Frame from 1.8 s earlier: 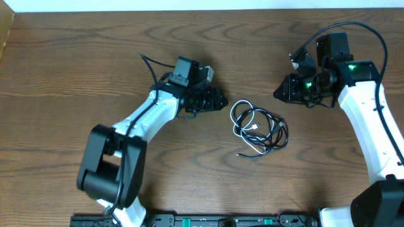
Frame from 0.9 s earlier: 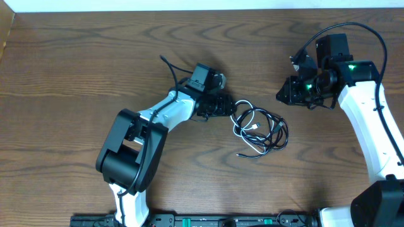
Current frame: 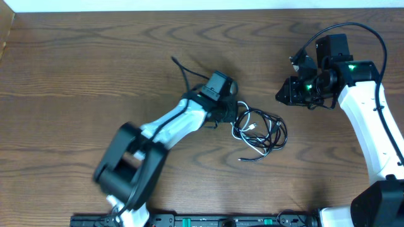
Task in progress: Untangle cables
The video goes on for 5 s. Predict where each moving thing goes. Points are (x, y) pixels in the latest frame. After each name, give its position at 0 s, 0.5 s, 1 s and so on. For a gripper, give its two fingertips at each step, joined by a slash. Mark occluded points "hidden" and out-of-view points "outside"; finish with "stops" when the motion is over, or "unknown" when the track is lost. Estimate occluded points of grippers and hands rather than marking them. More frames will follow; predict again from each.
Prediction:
white cable: (250, 129) (222, 104) (222, 101) (222, 98) (214, 96) (205, 94) (199, 107) (199, 113) (198, 119) stops
long black cable: (261, 132) (218, 101) (219, 101) (220, 101) (212, 109) (202, 119) (202, 125) (199, 126) stops
short black cable: (266, 130) (222, 98) (222, 100) (223, 101) (227, 100) (233, 100) (233, 109) (227, 111) (220, 112) stops
robot's left gripper: (232, 113)/(233, 113) (236, 89)/(237, 90) (220, 75)/(220, 75) (225, 75)/(226, 74) (199, 62)/(200, 62) (156, 59)/(157, 58) (143, 81)/(143, 81) (157, 99)/(162, 97) (147, 109)/(160, 103) (187, 104)/(200, 104) (192, 108)/(201, 109)
robot's right gripper: (277, 97)/(283, 98) (264, 95)/(273, 95) (247, 90)/(261, 89) (216, 92)/(232, 94) (220, 103)/(237, 110) (229, 104)/(245, 111) (248, 105)/(264, 111) (250, 107)/(267, 111) (250, 101)/(268, 105) stops

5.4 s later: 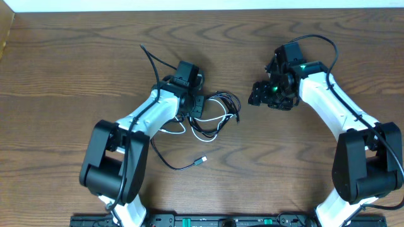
white cable: (198, 121) (198, 121) (191, 116) (192, 103) (191, 97) (197, 99) (216, 88) (228, 84) (204, 103) (199, 109) (206, 106)
long black cable: (196, 127) (196, 127) (186, 125) (181, 125) (179, 123) (180, 123) (186, 120) (183, 117) (166, 124) (163, 130) (165, 129)
short black cable: (217, 112) (217, 112) (207, 104) (205, 100) (204, 99) (208, 98) (217, 92) (206, 86) (176, 93) (174, 96) (178, 94)
robot's left gripper: (190, 108)/(197, 110) (193, 111)/(194, 111) (192, 91)/(193, 91) (190, 83)/(191, 83) (195, 74)/(196, 74) (198, 76)/(199, 76) (211, 66)/(211, 66) (167, 54)/(167, 53) (148, 65)/(149, 64) (158, 66)/(159, 65) (160, 67)/(160, 65)
robot's right gripper: (250, 101)/(269, 105) (251, 100)/(265, 102) (226, 93)/(242, 85) (217, 104)/(231, 94) (215, 104)/(227, 95) (216, 92)/(227, 86) (236, 77)/(251, 78) (299, 95)/(314, 100) (332, 104)/(346, 111) (276, 83)/(291, 82) (213, 98)/(224, 82)

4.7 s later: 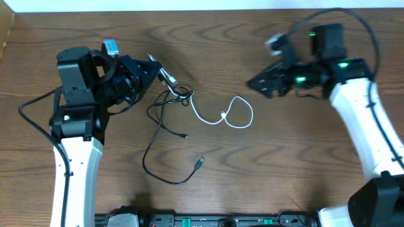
white cable: (205, 107) (206, 106) (208, 105) (203, 91) (204, 104) (205, 116) (211, 117) (211, 114) (211, 111) (221, 116) (230, 120)
long black cable: (165, 129) (164, 129) (163, 129) (164, 123) (166, 132) (163, 136) (163, 137) (164, 135) (164, 133) (169, 133) (175, 131)
short black cable: (179, 95) (177, 93) (174, 92) (172, 77) (181, 102) (183, 118) (191, 119) (193, 116) (192, 107) (198, 110) (207, 111)
robot's left gripper: (158, 66)/(159, 65) (162, 67)/(161, 66) (163, 67)/(162, 66) (163, 68)/(163, 66) (164, 67)/(164, 66) (171, 78)/(172, 77) (176, 75)/(176, 74) (172, 73)/(172, 72) (171, 70)/(171, 69) (172, 71)/(172, 70) (161, 83)/(168, 69)
robot's right gripper: (247, 84)/(260, 74) (201, 102)/(210, 86) (182, 93)/(193, 77) (179, 69)/(196, 58) (185, 84)/(201, 75) (181, 117)/(189, 104) (192, 112)/(197, 98) (196, 109)/(199, 95) (192, 114)/(194, 99) (187, 106)/(188, 103) (210, 89)/(210, 89)

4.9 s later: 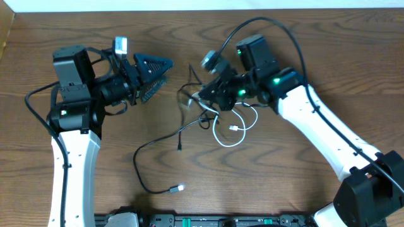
white cable: (229, 120) (235, 119) (240, 117) (242, 117) (246, 112) (252, 102) (252, 109) stops
long black cable: (172, 134) (185, 122) (193, 114) (195, 113) (202, 106) (212, 93) (185, 79) (172, 84) (176, 96) (180, 108) (183, 118)
short black cable: (203, 112) (221, 108) (233, 106) (236, 107) (252, 98) (278, 84) (307, 98) (305, 93) (292, 92) (278, 91) (270, 91)
robot's left gripper: (164, 78)/(170, 63) (175, 86)/(186, 75) (211, 81)/(222, 71) (235, 84)/(242, 73) (244, 82)/(244, 81) (218, 69)/(219, 68) (156, 42)/(156, 41) (135, 54)/(135, 53) (173, 91)/(177, 88) (184, 97)/(202, 91) (223, 88)/(241, 81)
robot's right gripper: (202, 94)/(202, 94) (229, 85)/(229, 85) (239, 82)/(239, 82) (240, 82)/(240, 82) (243, 81)/(243, 81) (294, 78)/(294, 78) (325, 89)/(325, 89) (315, 82)/(315, 82) (291, 55)/(291, 55) (277, 73)/(277, 73) (276, 78)/(276, 78)

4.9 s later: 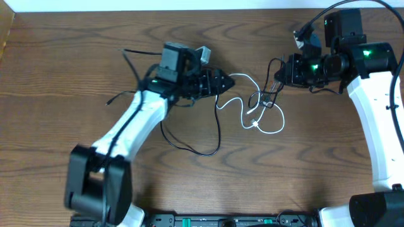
white cable: (251, 107) (250, 108) (248, 110) (246, 112) (244, 116) (243, 116) (243, 116) (243, 116) (244, 113) (246, 109) (247, 111)
short black cable: (268, 90) (279, 95) (291, 101) (308, 96) (309, 49) (387, 51) (403, 54) (396, 59) stops
robot's left gripper: (215, 88)/(233, 83) (245, 88)/(264, 80) (239, 95)/(240, 94) (217, 96)/(218, 95) (215, 108)/(216, 108) (215, 110)/(216, 110) (217, 111)/(218, 111) (215, 111)/(216, 110) (210, 89)/(218, 88) (181, 93)/(197, 89) (162, 92)/(177, 85)
robot's right gripper: (276, 77)/(276, 77) (276, 79)/(276, 79) (284, 83)/(284, 83) (312, 73)/(312, 73) (336, 39)/(336, 39) outside outside outside (372, 49)/(391, 70) (295, 65)/(317, 71) (254, 105)/(274, 102)

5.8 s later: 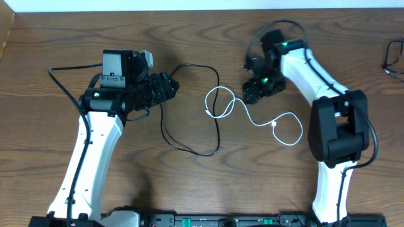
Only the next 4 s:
white cable: (252, 115) (251, 115) (250, 110) (248, 108) (239, 117) (239, 117) (239, 117) (265, 87) (330, 66)
long black cable: (183, 115) (183, 115) (185, 115) (187, 115) (187, 115) (187, 115) (187, 115) (187, 115) (212, 118)
robot's right gripper: (244, 103)/(261, 94) (233, 104)/(240, 98) (244, 107)/(244, 107) (261, 62)/(261, 62) (297, 60)/(311, 58) (248, 102)/(263, 100) (246, 114)/(246, 114) (283, 73)/(283, 73) (375, 28)/(375, 28)

